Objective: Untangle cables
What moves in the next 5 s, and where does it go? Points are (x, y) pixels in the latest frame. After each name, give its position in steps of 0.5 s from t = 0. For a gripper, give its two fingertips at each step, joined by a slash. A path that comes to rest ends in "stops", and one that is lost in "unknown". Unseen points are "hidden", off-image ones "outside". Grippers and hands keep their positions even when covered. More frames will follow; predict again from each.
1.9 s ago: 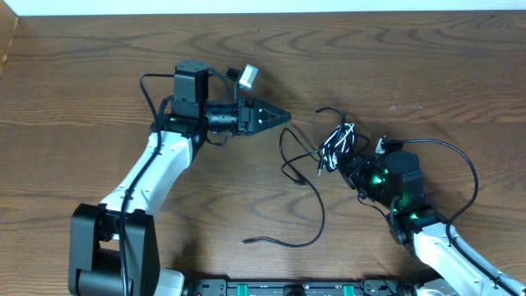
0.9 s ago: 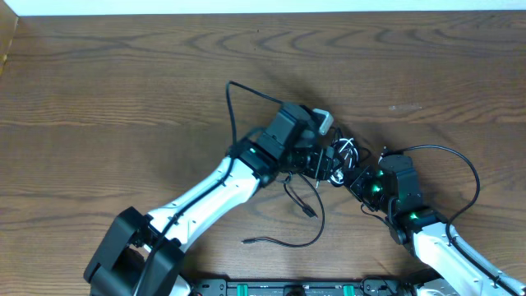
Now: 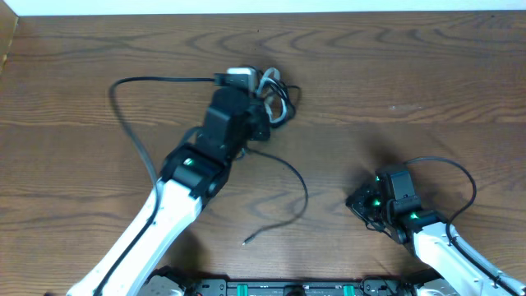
black cable: (278, 140) (283, 149) (292, 164) (302, 178) (309, 190) (311, 197) (313, 204) (311, 201) (307, 198) stops
white cable: (274, 95) (279, 113) (293, 135) (307, 157) (317, 175) (319, 181) (320, 186) (316, 181) (309, 181) (309, 183) (312, 180)
robot's left gripper: (261, 101)/(263, 101) (266, 117)/(269, 117) (288, 142)/(291, 144) (303, 158)/(305, 160) (310, 171)/(312, 173) (318, 178)/(319, 180) (318, 184)/(320, 187) (314, 178)/(316, 181) (311, 173)/(313, 176) (314, 168)/(316, 171) (316, 163)/(318, 166)
robot's right gripper: (348, 201)/(348, 201) (342, 187)/(347, 190) (335, 166)/(346, 165) (334, 163)/(349, 157) (337, 156)/(350, 150) (332, 158)/(345, 152) (344, 138)/(359, 135) (338, 148)/(361, 146) (327, 170)/(353, 170) (321, 181)/(344, 178) (321, 189)/(342, 187)

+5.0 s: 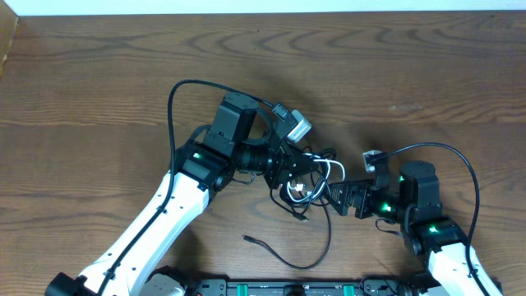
black cable: (306, 201) (305, 200) (303, 200) (301, 196) (299, 190) (301, 188) (302, 186) (304, 183) (306, 182) (307, 180) (309, 178)
white cable: (312, 180) (310, 178) (309, 177) (306, 173) (306, 165) (308, 164) (311, 162) (313, 160) (319, 156) (325, 152) (326, 150)
robot's left gripper: (316, 163)/(318, 166) (316, 161)/(318, 164) (314, 158)/(316, 162) (310, 153)/(312, 156) (302, 145)/(305, 148) (293, 138)/(296, 140) (300, 141)/(303, 142) (309, 149)/(312, 150) (321, 151)/(323, 153) (329, 162)/(331, 164) (340, 166)/(341, 168)
robot's right gripper: (321, 189)/(343, 187) (319, 191)/(338, 191) (318, 192)/(335, 194) (318, 192)/(335, 194) (317, 192)/(334, 195) (317, 191)/(332, 193) (322, 178)/(341, 186) (323, 174)/(342, 182) (318, 175)/(339, 183) (318, 157)/(337, 162) (318, 158)/(338, 166)

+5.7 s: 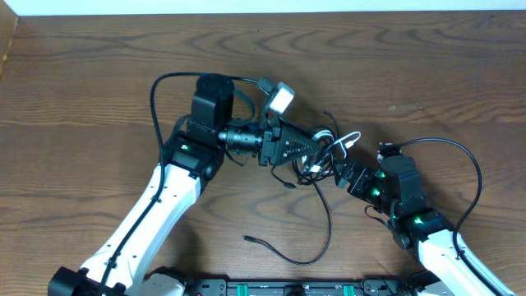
black cable: (311, 176) (305, 181) (301, 184) (301, 184) (301, 184) (301, 184) (301, 184) (301, 184) (302, 181) (306, 177) (308, 177)
white cable: (327, 148) (318, 160) (313, 167) (312, 166) (312, 166) (312, 166) (313, 166) (313, 166) (315, 164) (320, 161) (323, 161)
robot's left gripper: (316, 140)/(319, 147) (285, 112)/(293, 115) (252, 104)/(263, 104) (240, 128)/(251, 126) (224, 131)/(237, 128) stops
robot's right gripper: (335, 164)/(359, 176) (341, 171)/(366, 185) (351, 180)/(379, 196) (325, 167)/(343, 166) (298, 192)/(310, 183) (295, 179)/(309, 171) (296, 193)/(309, 182) (285, 192)/(298, 181) (285, 188)/(296, 178) (291, 180)/(303, 171) (298, 181)/(304, 176)

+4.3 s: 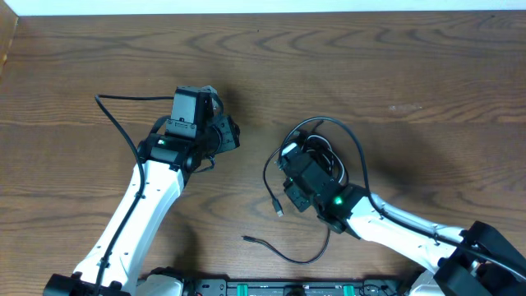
black cable: (305, 178) (307, 177) (306, 177) (304, 175) (307, 172) (311, 170) (314, 168) (303, 177) (277, 198) (251, 220) (251, 220)
white cable: (318, 161) (322, 161) (319, 161) (315, 159) (320, 156) (325, 153) (327, 152) (313, 162) (282, 183) (251, 204) (251, 204)
robot's left gripper: (222, 133)/(239, 129) (222, 135)/(238, 131) (222, 135)/(238, 131) (222, 135)/(238, 131) (222, 136)/(238, 132) (221, 137)/(238, 133) (221, 138)/(238, 134) (221, 139)/(238, 134) (221, 141)/(237, 136) (218, 157)/(235, 151) (207, 206)/(242, 190)
robot's right gripper: (289, 180)/(301, 171) (295, 183)/(306, 175) (298, 179)/(299, 178) (289, 184)/(299, 177) (300, 177)/(306, 173) (303, 174)/(309, 171) (309, 174)/(309, 174) (291, 151)/(291, 151) (296, 143)/(297, 142) (308, 164)/(317, 163) (306, 159)/(335, 157)

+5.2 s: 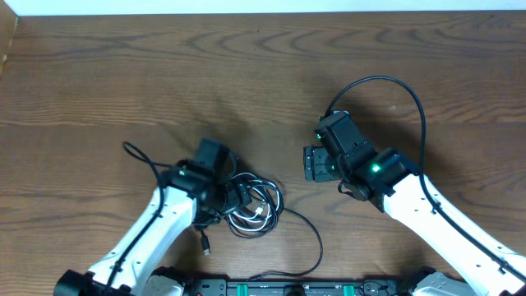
black cable: (251, 220) (265, 196) (273, 178) (274, 173) (270, 173) (267, 173) stops
white cable: (251, 204) (264, 179) (274, 161) (276, 157) (272, 156) (268, 155) (268, 154) (267, 153) stops
robot's left gripper: (215, 217)/(247, 200) (247, 173)/(249, 172) (261, 146)/(271, 140) (250, 150)/(278, 140) (204, 145)/(229, 128) (195, 154)/(221, 135) (193, 155)/(219, 135) stops
robot's right gripper: (306, 158)/(338, 156) (304, 159)/(342, 157) (316, 153)/(356, 156) (311, 155)/(351, 159) (302, 155)/(324, 160) (277, 170)/(287, 175) (275, 174)/(284, 179) (277, 172)/(277, 172) (288, 147)/(298, 148) (279, 165)/(289, 168) (272, 166)/(281, 169)

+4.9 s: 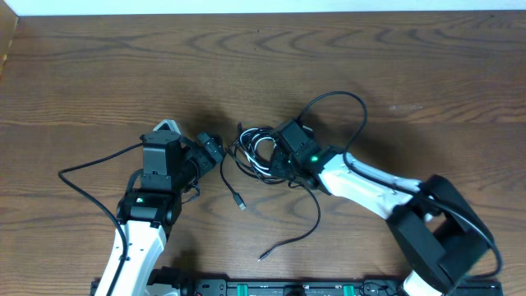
white cable: (264, 152) (263, 151) (262, 151) (264, 150) (264, 150) (264, 150) (265, 150) (265, 150) (266, 149) (268, 146) (270, 144)
robot's right gripper: (273, 165)/(282, 168) (271, 167)/(277, 169) (277, 167)/(277, 167) (279, 146)/(279, 146) (279, 140)/(291, 136) (261, 140)/(272, 137) (259, 153)/(269, 150) (241, 172)/(249, 162) (241, 166)/(248, 158) (252, 151)/(260, 145) (254, 148)/(261, 144)

